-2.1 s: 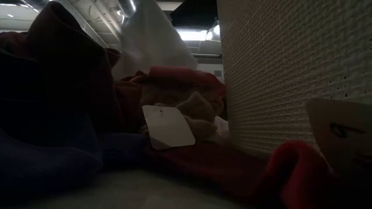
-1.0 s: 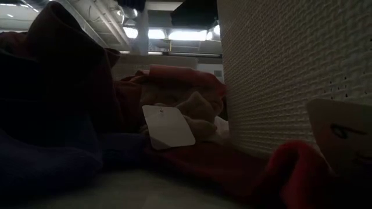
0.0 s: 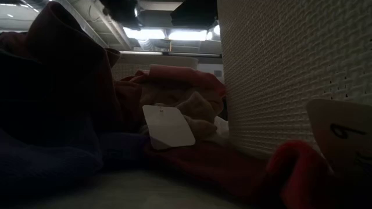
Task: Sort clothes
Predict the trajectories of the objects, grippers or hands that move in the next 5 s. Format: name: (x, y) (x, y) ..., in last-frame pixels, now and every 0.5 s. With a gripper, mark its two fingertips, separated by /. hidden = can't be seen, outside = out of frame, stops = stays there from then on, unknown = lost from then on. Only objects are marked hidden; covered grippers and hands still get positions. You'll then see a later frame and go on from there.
white sock with tag: hidden hidden hidden hidden hidden hidden hidden (131, 49) (126, 43) (121, 36) (117, 33)
robot's left gripper: (132, 26)/(137, 28) (136, 16)/(134, 11) (126, 62)/(124, 59) (128, 95)/(127, 98) (127, 111)/(127, 117) (128, 113)/(128, 114) (138, 81)/(138, 81) (134, 17)/(134, 17) outside outside (120, 20)/(122, 20)

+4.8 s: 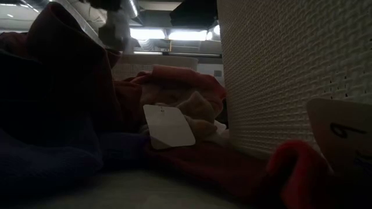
gray sock: hidden hidden hidden hidden hidden hidden hidden hidden hidden (142, 46) (110, 28)
robot's left gripper: (118, 9)/(119, 9) (118, 30)/(123, 32) (108, 39)/(113, 39) (129, 20)/(130, 13) (138, 63)/(140, 60) (147, 94)/(153, 94) (151, 109)/(157, 111) (155, 108)/(155, 108) (151, 68)/(151, 68) (132, 8)/(132, 8) outside

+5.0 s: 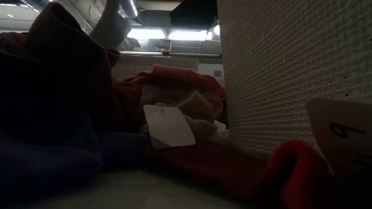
gray sock: (110, 28) (124, 35) (129, 57) (126, 65) (126, 66) (126, 66) (126, 66) (130, 53) (127, 49) hidden hidden
robot's left gripper: outside outside (136, 38)/(137, 38) (123, 53)/(127, 55) (119, 42)/(117, 37) (106, 68)/(110, 67) (117, 62)/(119, 62) (127, 36)/(127, 36) (123, 28)/(124, 28) (119, 42)/(123, 44) (102, 39)/(106, 40)

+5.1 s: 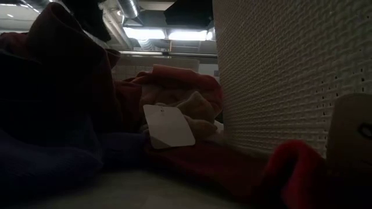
white garment: hidden hidden hidden hidden hidden hidden (134, 65) (132, 56) (130, 49) (129, 43) (130, 41)
white woven basket: (295, 78) (295, 78) (295, 78) (295, 78) (295, 78) (295, 78) (295, 78) (294, 78) (289, 77) (279, 72) (281, 75)
beige sock with tag: (183, 118) (183, 118) (183, 118) (183, 118) (183, 118) (183, 118) (183, 118) (183, 118) (179, 117) (167, 115) (167, 115)
robot's left gripper: (107, 39)/(110, 38) (134, 28)/(131, 20) (133, 84)/(135, 86) (126, 114)/(130, 120) (130, 127)/(131, 130) (133, 115)/(133, 115) (135, 60)/(136, 60) (127, 32)/(127, 32) (130, 23)/(130, 23) (127, 15)/(127, 15) (128, 14)/(127, 14)
robot's right gripper: (165, 12)/(166, 19) (165, 13)/(167, 19) (165, 12)/(166, 18) (165, 12)/(166, 18) (165, 12)/(166, 18) (165, 13)/(167, 19) (165, 12)/(166, 18) (165, 12)/(166, 18) (154, 11)/(157, 18) (147, 16)/(153, 23) outside/(151, 7)

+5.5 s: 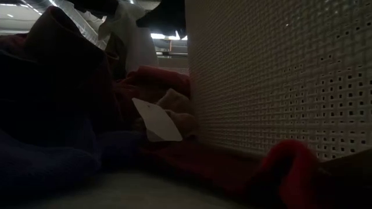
white garment: (131, 39) (133, 39) (142, 29) (152, 26) (162, 36) (169, 43) (171, 48) hidden hidden hidden hidden
robot's left gripper: (128, 13)/(128, 13) (128, 13)/(128, 13) (128, 13)/(126, 11) (112, 44)/(108, 42) (111, 45)/(108, 43) (111, 45)/(108, 43) (111, 46)/(108, 44) (111, 48)/(109, 45) (103, 62)/(103, 59) (115, 80)/(116, 80) (120, 96)/(119, 97)
robot's right gripper: (137, 15)/(141, 21) (139, 14)/(140, 14) outside outside outside (169, 19)/(170, 19) (167, 7)/(173, 14) outside outside outside outside

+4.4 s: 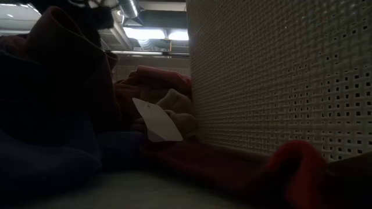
light gray sock: hidden hidden hidden (131, 48) (137, 31) (128, 49) hidden hidden hidden hidden hidden
robot's left gripper: (113, 76)/(113, 75) (119, 95)/(118, 96) (120, 84)/(120, 85) (130, 15)/(130, 15) outside (126, 30)/(126, 30) (123, 42)/(128, 43) (138, 24)/(135, 17) (143, 72)/(140, 67) (157, 95)/(154, 93) (155, 101)/(153, 100)
robot's right gripper: outside outside outside outside outside outside outside/(189, 3) stops

